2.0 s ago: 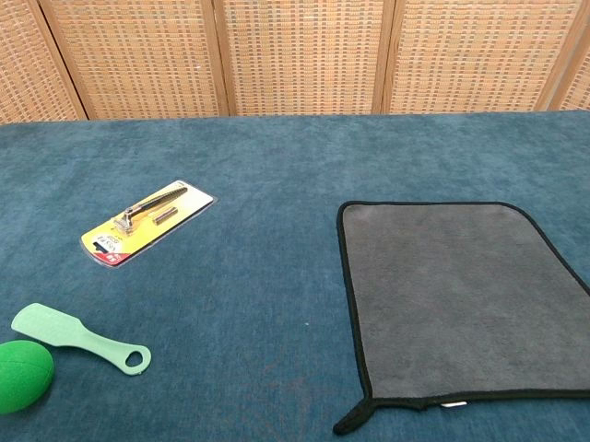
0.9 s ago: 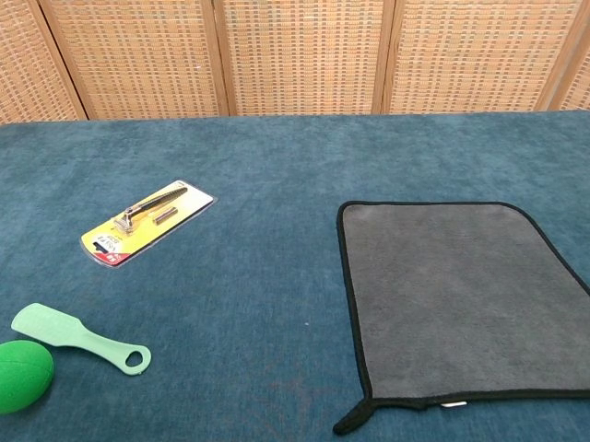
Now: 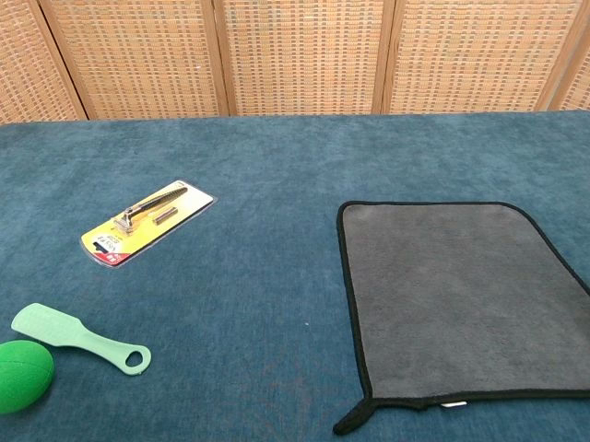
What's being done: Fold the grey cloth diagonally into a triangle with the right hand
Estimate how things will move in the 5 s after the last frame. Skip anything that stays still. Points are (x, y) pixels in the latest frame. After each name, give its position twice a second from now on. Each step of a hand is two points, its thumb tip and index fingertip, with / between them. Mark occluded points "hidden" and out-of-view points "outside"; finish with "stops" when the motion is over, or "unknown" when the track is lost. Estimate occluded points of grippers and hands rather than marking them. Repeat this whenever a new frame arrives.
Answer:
grey cloth with green underside: (474, 300) (474, 300) (474, 300) (473, 299) (471, 298) (468, 298) (465, 296) (462, 296) (455, 294) (442, 289) (433, 285)
right robot hand: outside outside outside outside outside outside outside outside (573, 302)/(567, 285) (508, 264)/(504, 247) (466, 243)/(463, 226)

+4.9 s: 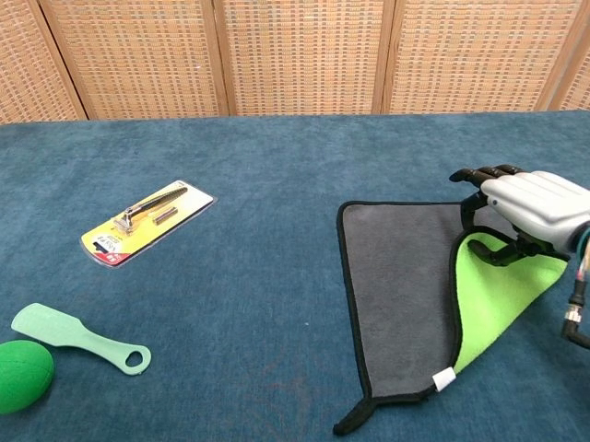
grey cloth with green underside: (434, 285) (431, 284) (426, 279) (423, 276) (420, 272) (417, 269) (415, 267) (412, 259) stops
right robot hand: (471, 244)/(467, 227) (447, 237)/(444, 221) (429, 222)/(425, 206) (411, 214)/(407, 199) (394, 207)/(391, 192) (379, 203)/(376, 189) (371, 202)/(368, 188) (368, 195)/(365, 181) (363, 192)/(360, 180) (370, 206)/(348, 158) (428, 202)/(400, 132)

